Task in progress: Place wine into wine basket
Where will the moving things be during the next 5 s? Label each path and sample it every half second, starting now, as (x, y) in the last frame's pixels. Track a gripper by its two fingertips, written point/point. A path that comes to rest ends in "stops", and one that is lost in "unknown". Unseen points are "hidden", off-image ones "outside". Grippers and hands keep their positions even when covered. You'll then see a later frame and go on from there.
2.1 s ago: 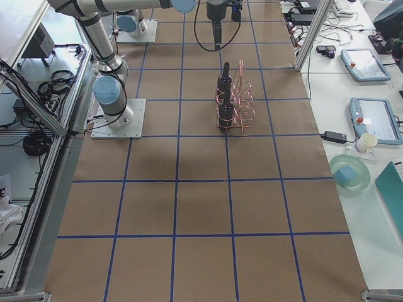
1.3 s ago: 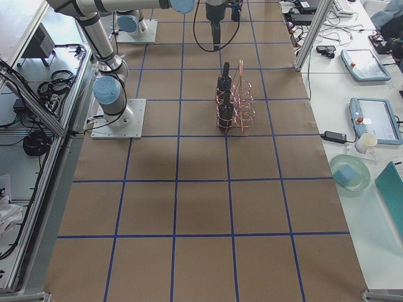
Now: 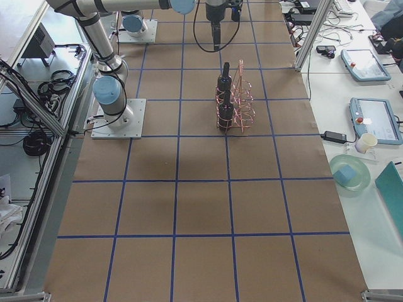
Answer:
dark wine bottle: (236, 8) (236, 8) (236, 8) (236, 8) (236, 8) (236, 8) (236, 8) (236, 12) (234, 18) (222, 31) (214, 37)
robot's left gripper: outside outside outside outside outside outside outside outside outside (220, 11)/(221, 14) (208, 22)/(209, 25)

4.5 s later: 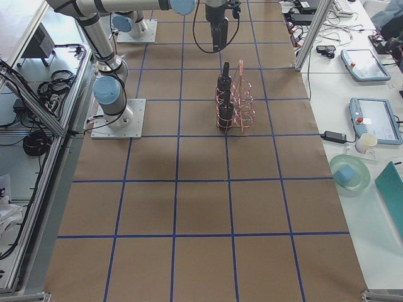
dark wine bottle: (222, 30) (215, 37) (207, 44) (203, 47) stops
robot's left gripper: (220, 10)/(221, 13) (209, 21)/(209, 24) (204, 27)/(204, 30) (203, 28)/(203, 32) (204, 21)/(204, 29) outside/(219, 6) outside outside outside outside outside
robot's right gripper: (214, 39)/(215, 52) (214, 39)/(215, 52) (214, 39)/(215, 52) (214, 39)/(215, 52) (214, 39)/(216, 52) (216, 40)/(218, 52) (214, 41)/(216, 54) (209, 26)/(209, 39) (201, 13)/(201, 23) (199, 20)/(199, 29) (200, 25)/(200, 35)

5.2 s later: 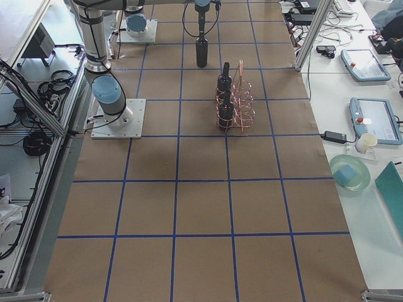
dark wine bottle: (201, 49) (201, 49) (202, 47) (203, 45) (204, 43) (209, 51) (215, 61) (221, 72) (227, 79) (229, 81) (229, 83)
robot's right gripper: (201, 26)/(200, 36) (202, 29)/(201, 38) (202, 31)/(202, 37) (202, 33)/(202, 36) (203, 27)/(203, 31) (204, 26)/(205, 30) (208, 41)/(209, 45) (222, 53)/(222, 58) (228, 59)/(229, 65) (230, 62)/(231, 67) (230, 66)/(231, 71)

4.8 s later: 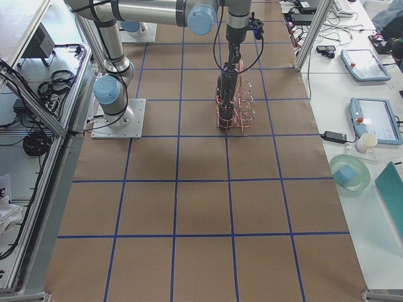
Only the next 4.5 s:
dark wine bottle: (229, 82) (229, 84) (228, 87) (227, 90) (227, 93) (226, 96) stops
robot's right gripper: (231, 64)/(232, 69) (230, 67)/(231, 72) (229, 68)/(230, 73) (229, 73)/(230, 78) (227, 77)/(228, 82) (227, 81)/(228, 86) (227, 81)/(228, 87) (230, 69)/(232, 83) (221, 40)/(223, 53) (216, 33)/(218, 45)

